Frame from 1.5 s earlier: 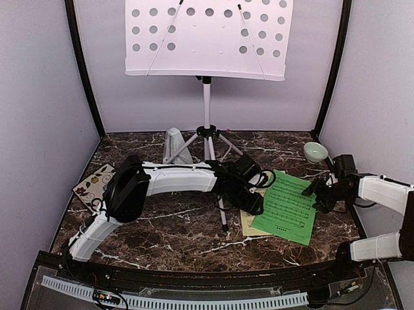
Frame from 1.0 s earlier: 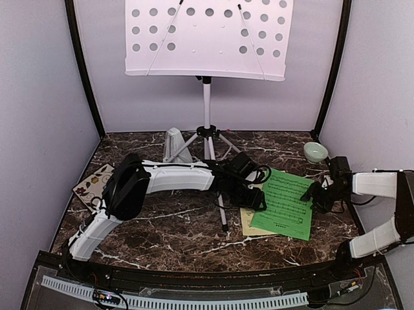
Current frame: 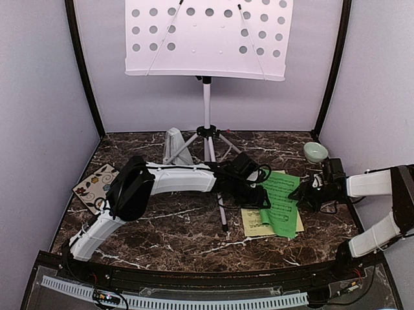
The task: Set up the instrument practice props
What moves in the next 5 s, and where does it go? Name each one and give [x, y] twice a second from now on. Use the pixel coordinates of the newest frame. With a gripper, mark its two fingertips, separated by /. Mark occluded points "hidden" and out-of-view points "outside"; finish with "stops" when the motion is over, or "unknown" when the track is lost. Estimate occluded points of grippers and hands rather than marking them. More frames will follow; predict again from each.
green music sheet: [279, 203] [275, 201] [270, 200] [264, 200] [258, 204] [259, 207] [262, 198] [260, 172] [252, 161] [243, 135] [242, 129]
robot's left gripper: [260, 208]/[269, 207] [260, 206]/[264, 206] [264, 185]/[266, 186] [250, 198]/[251, 200] [251, 190]/[252, 194] [251, 194]/[251, 198] [233, 175]/[242, 204] [205, 169]/[216, 193] [187, 174]/[199, 192] [212, 145]/[217, 152] [217, 134]/[217, 134]
robot's right gripper: [289, 197]/[297, 204] [291, 185]/[301, 196] [297, 116]/[308, 124] [286, 137]/[298, 136] [275, 178]/[285, 170] [270, 200]/[277, 194] [271, 184]/[271, 184] [281, 164]/[281, 164] [282, 153]/[282, 153] [280, 128]/[280, 128] [279, 125]/[276, 121]

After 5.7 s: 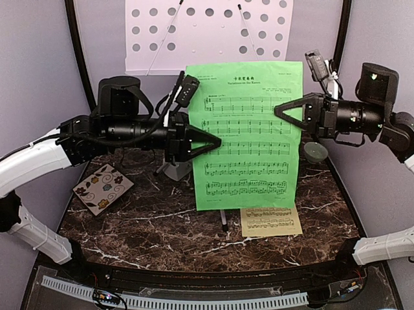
green music sheet: [245, 135] [233, 78] [229, 40] [233, 26] [232, 22] [235, 22] [233, 22] [214, 24] [198, 25] [181, 25] [176, 22]
white page-holder wire: [164, 37] [164, 37] [164, 37] [168, 38] [168, 38] [169, 39] [169, 38] [172, 39] [174, 39] stops
white page-holder wire: [252, 43] hidden hidden hidden [253, 43] hidden hidden [257, 43] [258, 43] stops
robot's left gripper: [214, 132]/[219, 142] [164, 60]/[181, 66] [150, 23]/[164, 25] [163, 25]/[174, 28] [171, 25]/[182, 28] [177, 27]/[178, 27] [179, 27]/[180, 27] [182, 27]/[183, 27] [184, 27]/[185, 27] stops
robot's right gripper: [276, 109]/[276, 109] [276, 26]/[276, 26] [259, 7]/[259, 7] outside outside outside outside outside outside outside outside

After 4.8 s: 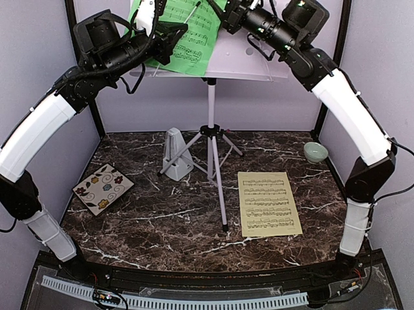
robot's left gripper: [186, 27]/[187, 27] [186, 27]/[187, 27] [186, 26]/[187, 27] [186, 27]/[187, 27] [186, 27]/[186, 27] [175, 21]/[190, 27] [134, 18]/[152, 19] [122, 32]/[144, 31] [112, 64]/[136, 59] [120, 140]/[140, 137] [164, 193]/[180, 193]
robot's right gripper: outside outside outside outside outside outside outside outside outside [288, 39]/[313, 46] [283, 148]/[306, 151]

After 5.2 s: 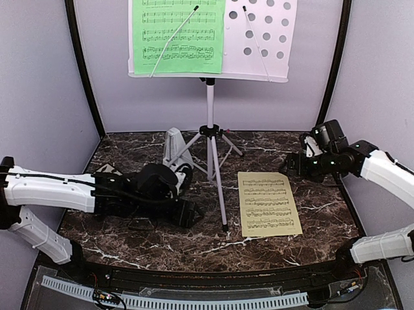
yellow music sheet: [268, 203] [268, 203] [265, 206] [263, 215] [262, 219] [262, 218] [262, 217] [260, 219] [259, 219] stops
robot's left gripper: [186, 212]/[203, 216] [218, 234]/[233, 242] [215, 235]/[230, 240] [217, 240]/[231, 243] [219, 246]/[233, 248] [232, 243]/[245, 242] [238, 237]/[257, 237] [232, 233]/[252, 233] [220, 232]/[239, 226] [212, 238]/[232, 231] [232, 238]/[254, 234]
robot's right gripper: [279, 170]/[300, 175] [264, 190]/[282, 193] [261, 204]/[275, 206] [263, 210]/[278, 214] [269, 210]/[283, 213] [267, 215]/[279, 217] [267, 222]/[279, 224] [267, 229]/[278, 231] [262, 228]/[273, 232] stops

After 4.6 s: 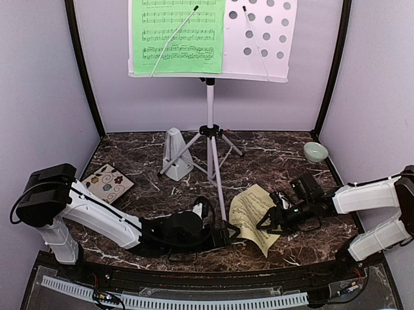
yellow music sheet: [256, 218] [256, 219] [260, 223] [265, 222] [248, 200] [230, 202] [219, 220] [223, 222] [226, 223] [229, 224] [240, 224]
robot's left gripper: [217, 236]/[238, 229] [236, 241]/[257, 237] [251, 238]/[266, 235] [259, 227]/[264, 226] [242, 210]/[243, 210] [227, 204]/[227, 204] [218, 215]/[218, 216] [218, 217]/[218, 217] [219, 223]/[219, 224] [211, 228]/[211, 229] [212, 221]/[212, 221]
robot's right gripper: [258, 227]/[268, 232] [260, 229]/[270, 233] [265, 232]/[276, 236] [273, 237]/[284, 242] [274, 188]/[287, 195] [276, 148]/[282, 143] [287, 175]/[283, 161] [278, 188]/[272, 172] [258, 219]/[251, 195] [265, 220]/[257, 188] [250, 216]/[247, 203]

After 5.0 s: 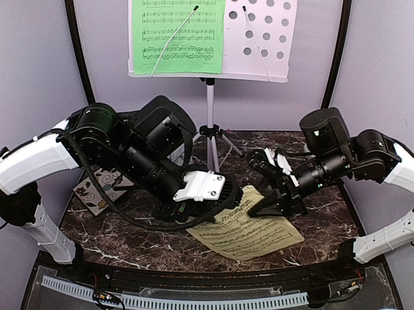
yellow music sheet: [241, 224] [235, 193] [230, 155] [229, 130] [223, 100] [206, 41] [193, 27] [202, 25] [211, 23] [226, 30] [239, 23]
robot's left gripper: [213, 220]/[213, 220] [178, 168]/[182, 194] [188, 162]/[197, 187] [197, 138]/[198, 141] [184, 85]/[184, 85] [182, 21]/[182, 21] [158, 2]/[159, 2] [161, 0]/outside outside [208, 9]/[208, 9] [217, 3]/[217, 3]
robot's right gripper: [250, 214]/[247, 204] [254, 176]/[254, 176] [270, 122]/[270, 122] [277, 100]/[277, 100] [262, 69]/[269, 67] [264, 24]/[276, 27] [248, 29]/[261, 33] [245, 31]/[247, 32] stops

